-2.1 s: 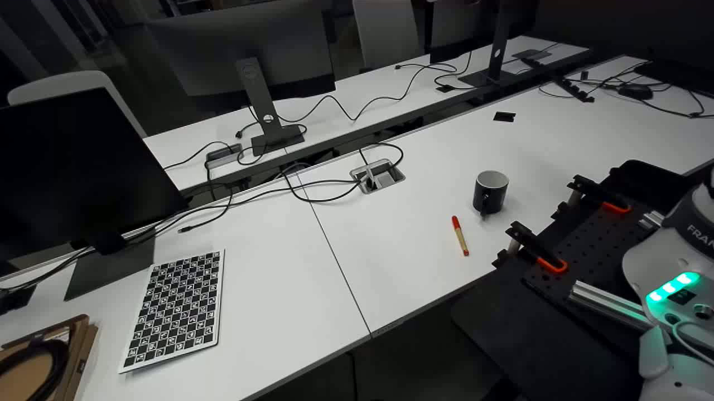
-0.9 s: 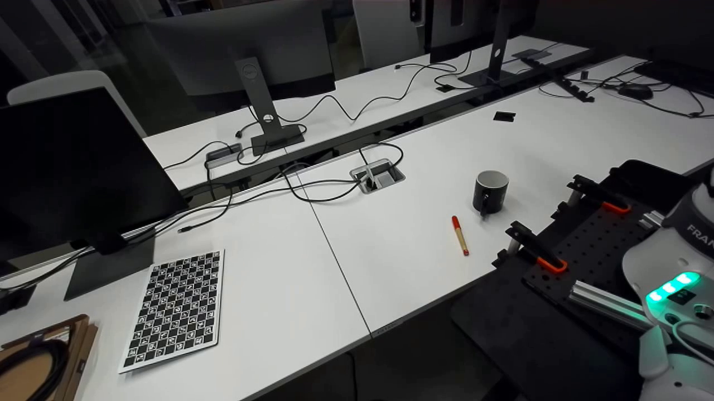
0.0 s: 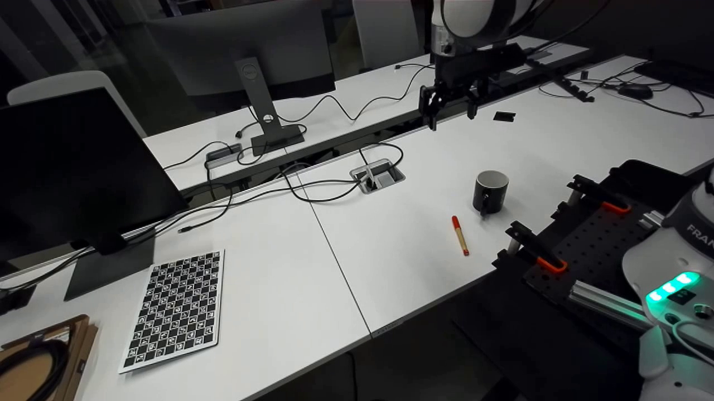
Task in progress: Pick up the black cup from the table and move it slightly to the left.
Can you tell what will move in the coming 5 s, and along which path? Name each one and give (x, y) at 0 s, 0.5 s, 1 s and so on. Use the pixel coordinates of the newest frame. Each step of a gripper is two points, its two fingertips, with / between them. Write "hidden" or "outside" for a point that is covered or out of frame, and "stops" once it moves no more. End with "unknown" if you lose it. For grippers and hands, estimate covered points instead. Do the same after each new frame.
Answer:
gripper: (468, 117)/(434, 128) (474, 125)/(439, 136) (475, 131)/(440, 142) (484, 143)/(450, 151) (487, 154)/(453, 159) (496, 164)/(462, 168) (498, 174)/(465, 175) (494, 179)/(461, 180) (493, 181)/(461, 183) (489, 185)/(463, 187) (478, 187)/(472, 187)

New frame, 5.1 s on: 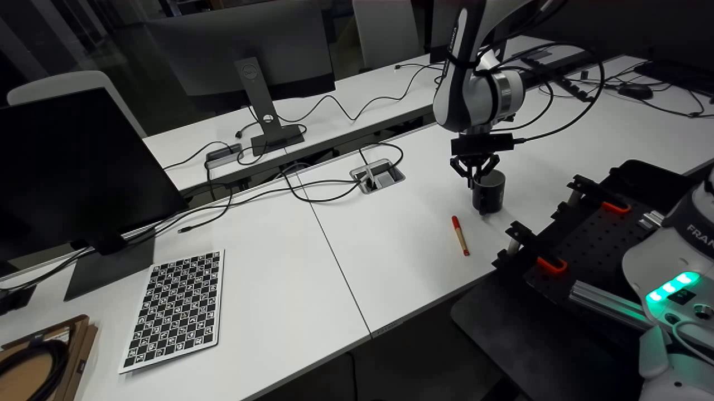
black cup: (488, 192) (479, 184) (470, 176) (443, 176) (413, 178) (398, 182) (388, 186) (398, 201) (400, 229) (394, 244) (390, 256)
gripper: (477, 187)/(473, 187) (476, 186)/(473, 187) (461, 173)/(458, 173) (430, 167)/(427, 169) (403, 178)/(401, 179) (377, 186)/(375, 188) (376, 189)/(374, 191) (392, 204)/(390, 206) (388, 234)/(385, 236) (378, 252)/(376, 254) (381, 260)/(380, 263)

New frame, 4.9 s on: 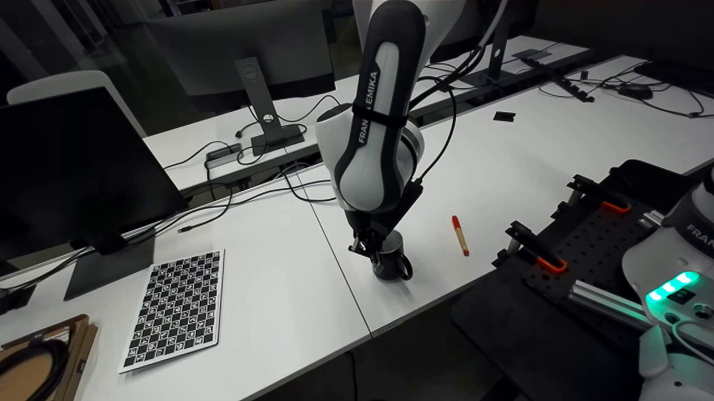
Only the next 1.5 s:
gripper: (380, 258)/(378, 261) (382, 263)/(380, 266) (382, 252)/(376, 263) (379, 215)/(364, 241)

